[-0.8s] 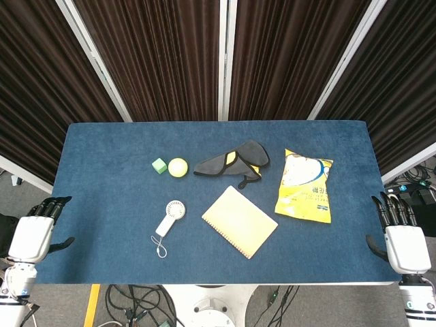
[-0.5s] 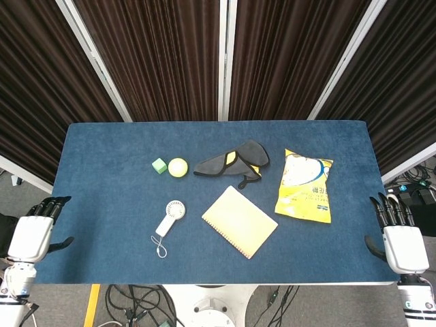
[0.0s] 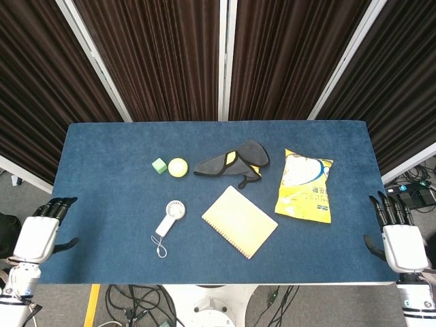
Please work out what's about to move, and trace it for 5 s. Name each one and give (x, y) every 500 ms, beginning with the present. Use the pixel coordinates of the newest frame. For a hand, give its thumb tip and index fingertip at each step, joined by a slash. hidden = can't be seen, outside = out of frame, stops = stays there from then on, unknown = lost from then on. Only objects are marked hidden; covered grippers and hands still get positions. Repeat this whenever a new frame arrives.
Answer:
left robot hand: (78, 239)/(77, 198) (108, 238)/(116, 213) (134, 241)/(145, 219) (155, 242)/(168, 221) (156, 239)/(167, 219) (157, 238)/(167, 218) (158, 238)/(169, 218) (159, 238)/(169, 218) (159, 239)/(169, 219) (161, 238)/(171, 219) (154, 231)/(164, 211)
right robot hand: (365, 236)/(370, 196) (351, 232)/(353, 193) (348, 232)/(349, 194) (347, 232)/(347, 194) (347, 232)/(347, 194) (347, 232)/(347, 194) (348, 233)/(348, 195) (348, 233)/(348, 196) (349, 233)/(349, 196) (349, 234)/(349, 196) (352, 234)/(353, 196)

